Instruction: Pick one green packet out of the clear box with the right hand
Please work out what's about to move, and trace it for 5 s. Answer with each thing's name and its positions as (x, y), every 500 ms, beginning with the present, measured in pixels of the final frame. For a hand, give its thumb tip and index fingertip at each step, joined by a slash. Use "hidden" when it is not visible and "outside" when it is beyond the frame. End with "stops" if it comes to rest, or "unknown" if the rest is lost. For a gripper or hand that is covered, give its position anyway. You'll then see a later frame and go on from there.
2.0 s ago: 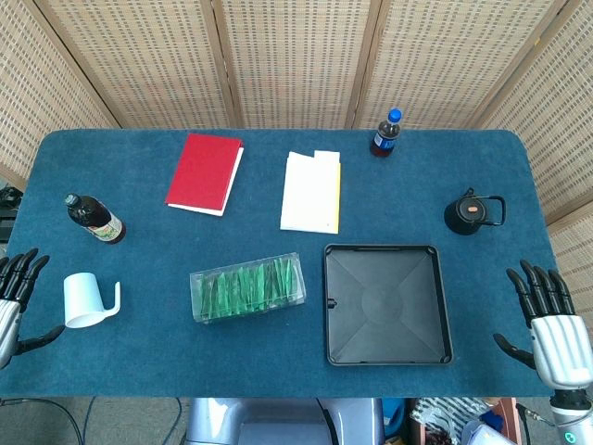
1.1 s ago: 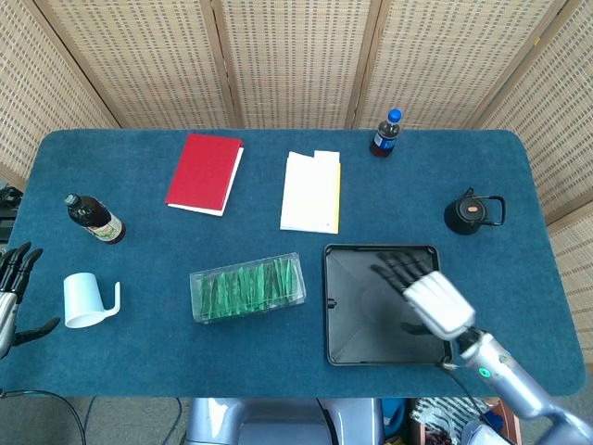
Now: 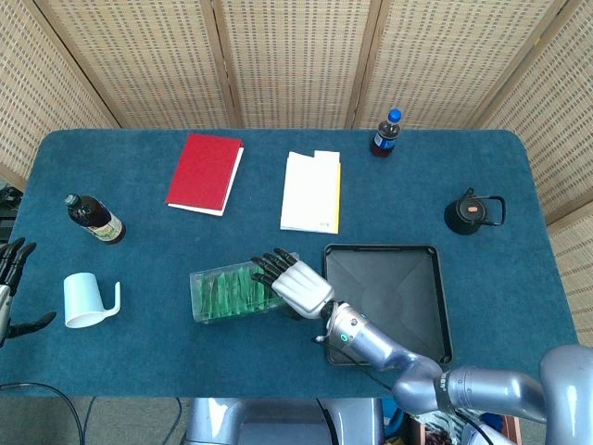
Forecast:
clear plastic box with hinged lid: (247, 287) (246, 287) (245, 286) (244, 270) stops
left robot hand: (55, 313)/(35, 244) (53, 312)/(32, 242) (48, 310)/(24, 239) (49, 310)/(25, 238) (51, 311)/(30, 239) (62, 315)/(45, 245) stops
right robot hand: (278, 299)/(252, 276) (266, 290)/(250, 270) (250, 263)/(231, 237) (241, 230)/(224, 205) (243, 243)/(227, 223) (259, 286)/(246, 275) (247, 292)/(235, 284) stops

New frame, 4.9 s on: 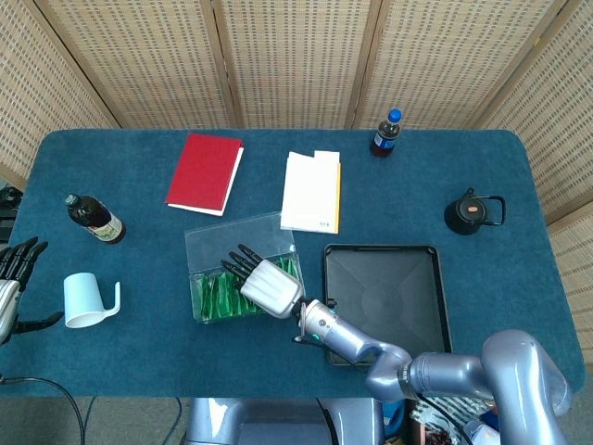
right robot hand: (244, 291)/(234, 284) (248, 287)/(239, 279) (252, 288)/(243, 279) (246, 290)/(236, 281) (242, 289)/(231, 279) (241, 287)/(231, 277) (237, 287)/(227, 278) (232, 286)/(221, 277) (234, 288)/(223, 279) stops

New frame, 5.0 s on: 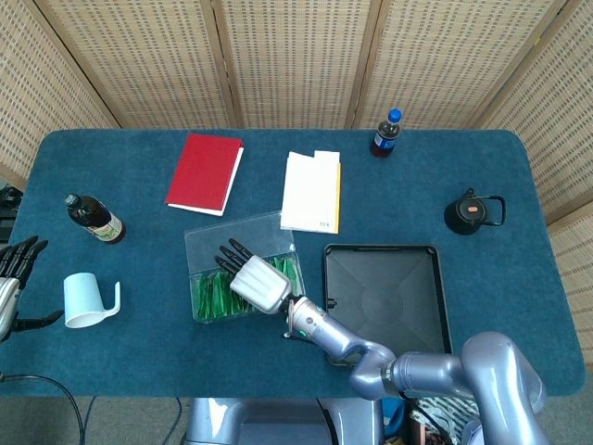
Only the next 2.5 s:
green packet: (243, 288) (243, 288) hidden hidden (392, 297) (388, 296)
right robot hand: (237, 286)/(227, 276) (238, 286)/(228, 276) (260, 275)/(251, 266) (304, 267)/(295, 258) (373, 280)/(363, 270) (419, 296)/(395, 262)

